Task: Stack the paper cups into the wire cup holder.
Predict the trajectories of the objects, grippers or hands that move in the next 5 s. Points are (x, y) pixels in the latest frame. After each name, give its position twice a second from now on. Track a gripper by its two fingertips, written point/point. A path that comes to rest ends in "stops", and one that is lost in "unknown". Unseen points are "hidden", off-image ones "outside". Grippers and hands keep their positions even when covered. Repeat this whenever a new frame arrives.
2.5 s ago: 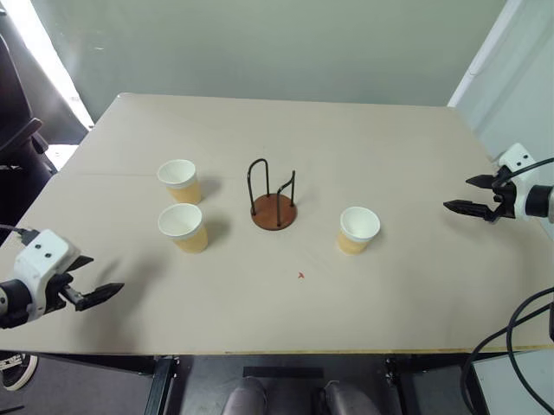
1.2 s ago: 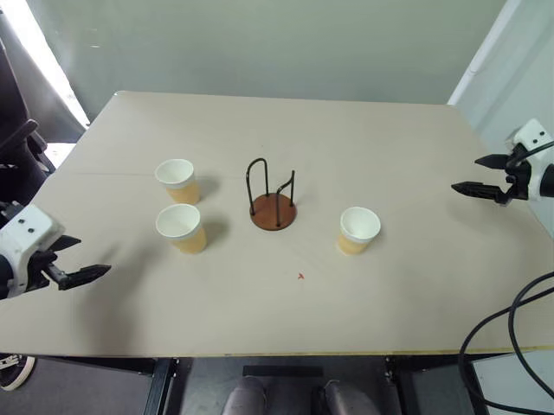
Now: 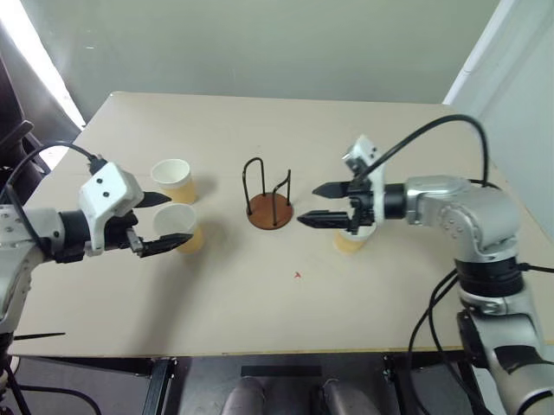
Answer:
wire cup holder with wooden base: (271, 199) (271, 199) (271, 199) (276, 211) (288, 242) (296, 261) stops
tan and white paper cup: (357, 230) (357, 230) (357, 230) (357, 230) (357, 230) (357, 230) (357, 230) (357, 230) (355, 218) (344, 178) (317, 214)
left gripper: (193, 235)/(171, 199) (194, 238)/(172, 201) (193, 241)/(170, 205) (197, 251)/(177, 213) (210, 271)/(199, 230) (219, 281)/(213, 237) (225, 273)/(219, 230) (230, 266)/(222, 225) (229, 268)/(221, 226) stops
right gripper: (297, 218)/(312, 192) (276, 215)/(288, 197) (263, 203)/(270, 195) (270, 210)/(272, 206) (291, 245)/(291, 240) (312, 275)/(309, 260) (340, 267)/(333, 239) (364, 259)/(355, 221) (353, 237)/(355, 222) (344, 201)/(356, 183) (320, 237)/(328, 219)

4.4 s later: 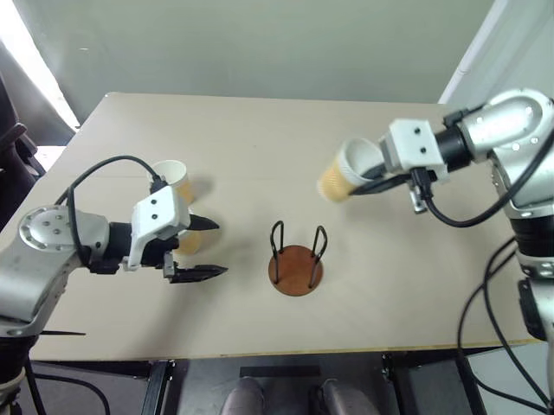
tan and white paper cup: (350, 170) (322, 206) (300, 243) (301, 254) stops
tan and white paper cup: (181, 227) (181, 227) (181, 227) (181, 227) (181, 227) (181, 227) (253, 159) (298, 182) (306, 224) (306, 238) (306, 245)
left gripper: (229, 269)/(220, 227) (228, 270)/(219, 228) (226, 270)/(218, 228) (178, 248)/(167, 207) (178, 242)/(169, 213) (193, 241)/(187, 227) (259, 181)/(245, 162) (297, 206)/(287, 184) (297, 248)/(305, 229) (277, 200)/(286, 175) (208, 188)/(208, 163)
right gripper: (349, 194)/(361, 176) (325, 230)/(334, 212) (323, 256)/(313, 229) (389, 203)/(384, 160) (408, 202)/(409, 156) (411, 219)/(416, 173) (424, 221)/(431, 173) (429, 236)/(436, 183) (427, 245)/(435, 190) (423, 238)/(431, 184) (413, 230)/(417, 179)

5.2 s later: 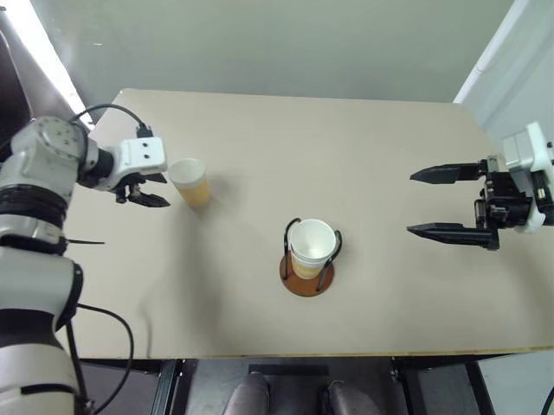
tan and white paper cup: (190, 182) (191, 182) (193, 184) (190, 186) (185, 187) (187, 186) (187, 185) (194, 176) (227, 169) (305, 198) (308, 215)
left gripper: (171, 204)/(168, 182) (191, 209)/(188, 195) (232, 198)/(229, 193) (262, 186)/(263, 178) (207, 188)/(209, 167) (182, 206)/(182, 176) (189, 205)/(187, 185) (197, 191)/(194, 181) (229, 187)/(223, 173) (296, 222)/(287, 196) (298, 231)/(302, 206)
right gripper: (407, 228)/(409, 178) (405, 233)/(411, 183) (409, 238)/(413, 185) (412, 252)/(410, 193) (407, 251)/(407, 195) (405, 250)/(405, 196) (409, 251)/(410, 196) (409, 248)/(413, 194) (414, 242)/(419, 188) (420, 255)/(426, 200) (418, 257)/(428, 201)

